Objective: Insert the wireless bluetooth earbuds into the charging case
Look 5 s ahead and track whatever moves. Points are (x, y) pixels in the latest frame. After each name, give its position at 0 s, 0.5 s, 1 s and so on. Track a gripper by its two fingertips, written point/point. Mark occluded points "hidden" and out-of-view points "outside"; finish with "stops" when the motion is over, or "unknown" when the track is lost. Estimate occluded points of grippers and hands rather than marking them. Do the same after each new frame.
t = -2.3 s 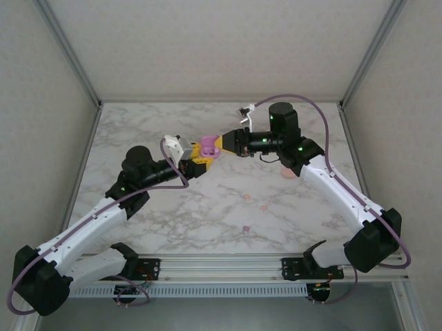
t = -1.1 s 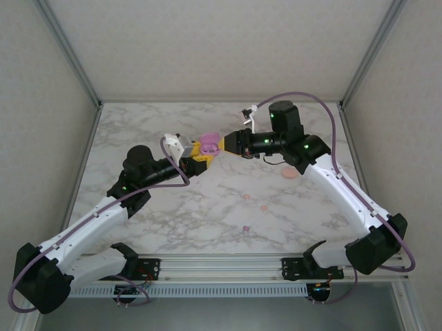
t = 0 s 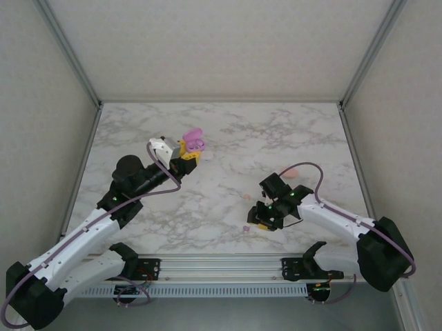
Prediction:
purple earbud: (246, 228) (246, 228) (243, 229) (235, 229) (235, 229) (234, 228) (238, 227) (243, 226) (244, 225) (244, 225) hidden
robot's right gripper: (247, 223)/(256, 227) (241, 225)/(249, 228) (240, 228)/(246, 230) (232, 225)/(239, 227) (226, 223)/(233, 224) (228, 226)/(234, 226) (233, 227)/(237, 227) (243, 222)/(247, 223) (235, 217)/(243, 219) (239, 220)/(245, 220) (240, 224)/(246, 225)

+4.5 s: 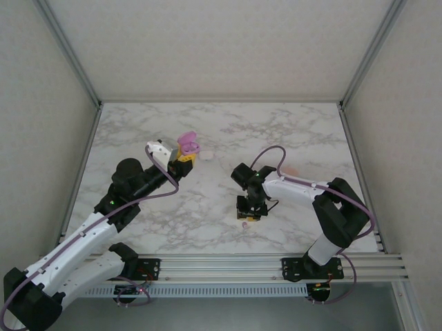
robot's right gripper: (239, 220)/(245, 221) (240, 224)/(246, 225) (244, 230)/(248, 231) (245, 230)/(249, 230) (249, 227)/(253, 229) (244, 216)/(253, 217) (238, 213)/(247, 211) (240, 221)/(248, 220) (242, 221)/(249, 219) (242, 224)/(249, 222) (244, 226)/(250, 224)

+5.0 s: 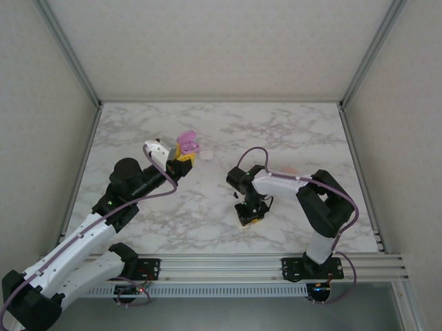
purple charging case: (188, 142) (189, 142) (190, 142) (190, 143) (192, 143) (198, 144) (208, 148) (212, 149) stops
purple earbud: hidden (249, 223) (250, 222) (250, 222) (251, 221) hidden hidden hidden hidden (208, 153) (208, 153)
robot's left gripper: (185, 147)/(191, 152) (186, 147)/(192, 152) (186, 147)/(193, 152) (186, 147)/(193, 152) (187, 148)/(194, 153) (195, 148)/(201, 154) (209, 152)/(214, 159) stops
robot's right gripper: (244, 226)/(250, 224) (243, 225)/(250, 223) (243, 224)/(250, 223) (244, 224)/(250, 223) (244, 218)/(247, 218) (235, 168)/(238, 168) (210, 151)/(213, 152) (206, 149)/(209, 150) (205, 150)/(208, 151) (204, 149)/(208, 150) (205, 148)/(211, 150)

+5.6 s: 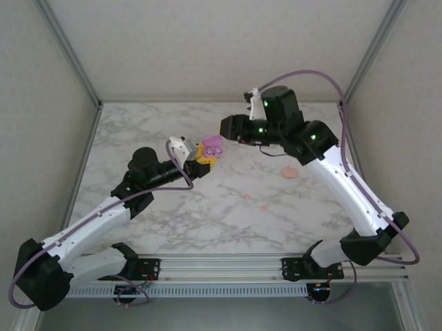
purple charging case: (213, 147) (211, 149) (210, 156) (210, 165) (211, 168) (203, 167) (198, 167) stops
pink charging case: (289, 172) (289, 172) (289, 172) (289, 172) (289, 172) (289, 172) (288, 174) (287, 177) (285, 180) stops
robot's left gripper: (209, 149)/(214, 156) (207, 148)/(212, 156) (204, 147)/(210, 153) (207, 165)/(213, 168) (207, 168)/(213, 170) (193, 168)/(204, 171) (181, 159)/(197, 162) (177, 151)/(193, 155) (174, 146)/(191, 151) stops
robot's right gripper: (217, 129)/(226, 132) (209, 135)/(219, 137) (240, 151)/(254, 155) (264, 164)/(276, 172) (279, 164)/(290, 172) (282, 155)/(295, 163) (277, 161)/(289, 167) (275, 169)/(287, 175) (274, 168)/(288, 173) (274, 178)/(287, 181) (276, 182)/(287, 182)

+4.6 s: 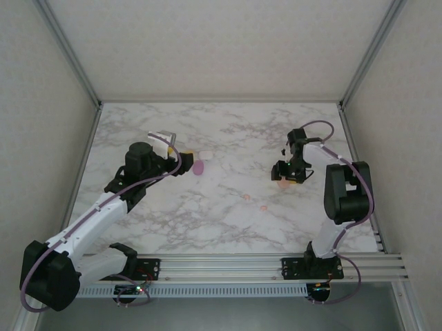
pink charging case: (284, 181) (285, 182) hidden (244, 154) (240, 155) (237, 155) (233, 146) (236, 142) stops
robot's left gripper: (174, 147)/(191, 152) (174, 147)/(191, 152) (178, 142)/(194, 145) (200, 133)/(213, 134) (225, 144)/(236, 147) (234, 152)/(237, 153) (229, 141)/(231, 141) (233, 139)/(234, 138) stops
robot's right gripper: (274, 179)/(287, 182) (276, 182)/(287, 183) (274, 182)/(283, 182) (243, 158)/(250, 151) (231, 164)/(237, 155) (230, 161)/(235, 151) (234, 163)/(243, 149) (233, 155)/(241, 140) (232, 155)/(238, 141) (234, 153)/(240, 139) (233, 153)/(240, 138)

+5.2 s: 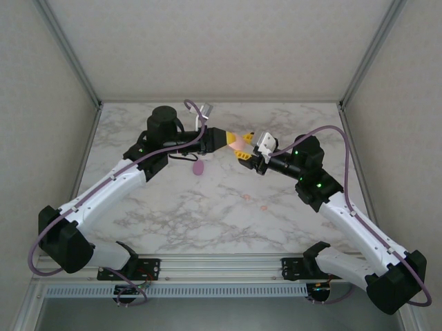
pink charging case: (236, 142) (233, 147) (230, 151) (228, 154) (227, 154) (226, 152) (226, 153) (226, 154) (226, 152) (222, 149) (213, 146)
robot's left gripper: (233, 139)/(234, 138) (224, 140)/(232, 140) (202, 141)/(213, 159) (212, 150)/(217, 171) (219, 150)/(221, 167) (220, 147)/(223, 161) (224, 149)/(226, 162) (224, 153)/(225, 162) (223, 154)/(225, 162) (221, 153)/(224, 161) (207, 148)/(212, 154)
robot's right gripper: (234, 152)/(239, 141) (232, 156)/(235, 147) (231, 161)/(233, 152) (229, 164)/(230, 156) (229, 163)/(230, 154) (229, 162)/(230, 153) (228, 162)/(230, 153) (229, 164)/(230, 155) (231, 157)/(234, 145) (231, 140)/(239, 131) (269, 157)/(276, 160)

